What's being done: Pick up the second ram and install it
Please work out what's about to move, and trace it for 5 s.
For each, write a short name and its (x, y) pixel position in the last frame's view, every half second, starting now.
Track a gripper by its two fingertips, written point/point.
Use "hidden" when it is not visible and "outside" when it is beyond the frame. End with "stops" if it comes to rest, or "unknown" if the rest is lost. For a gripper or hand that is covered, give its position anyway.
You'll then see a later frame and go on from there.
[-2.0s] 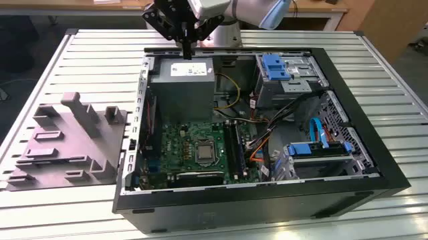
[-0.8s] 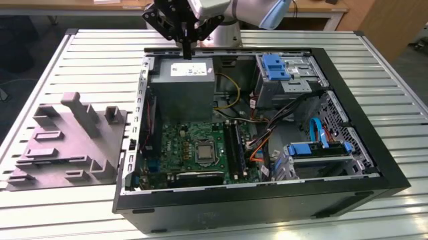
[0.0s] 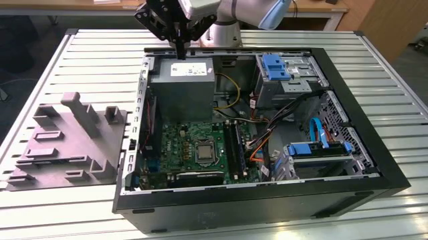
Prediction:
gripper: (183, 63)/(183, 63) (176, 64)/(176, 64) (169, 64)/(168, 64) (160, 64)/(160, 64) (151, 65)/(151, 65) (144, 65)/(144, 65) (137, 65)/(137, 65) (130, 66)/(130, 66) (122, 66)/(122, 66) (113, 66)/(113, 66) (105, 67)/(105, 67)

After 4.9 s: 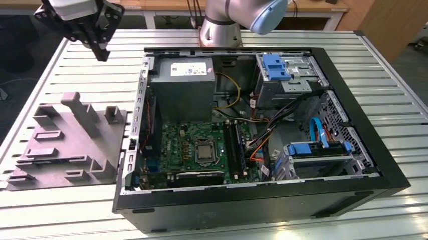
gripper: (106, 67)/(106, 67) (98, 67)/(98, 67) (89, 68)/(89, 68) (81, 68)/(81, 68) (75, 69)/(75, 69) (67, 69)/(67, 69) (58, 70)/(58, 70) (49, 70)/(49, 70) (40, 71)/(40, 71) (33, 72)/(33, 72) (31, 73)/(31, 73)

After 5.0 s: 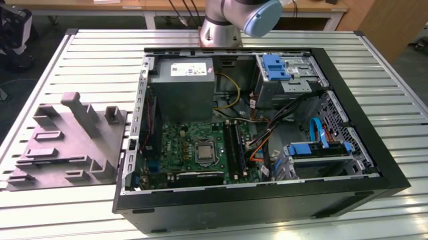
gripper: (31, 73)/(31, 73) (29, 77)/(29, 77) (27, 80)/(27, 80) (26, 83)/(26, 83) (26, 88)/(26, 88) (26, 92)/(26, 92) (26, 97)/(26, 97) (25, 102)/(25, 102) (25, 107)/(25, 107) (25, 112)/(25, 112) (25, 117)/(25, 117)

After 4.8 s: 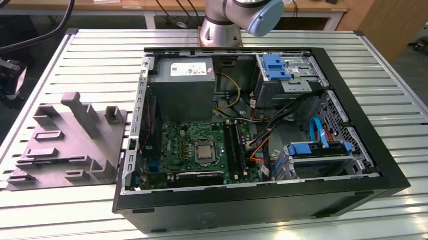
gripper: (25, 115)/(25, 115) (25, 119)/(25, 119) (26, 124)/(26, 124) (26, 129)/(26, 129) (26, 133)/(26, 133) stops

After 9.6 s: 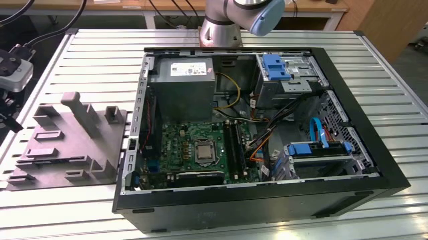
gripper: (24, 138)/(24, 138) (24, 138)/(24, 138) (24, 138)/(23, 138) (24, 139)/(23, 139) (23, 139)/(23, 139) (24, 139)/(23, 139) (24, 139)/(24, 139) (26, 140)/(26, 140) (28, 143)/(28, 143) (30, 146)/(30, 146) (32, 149)/(32, 149)

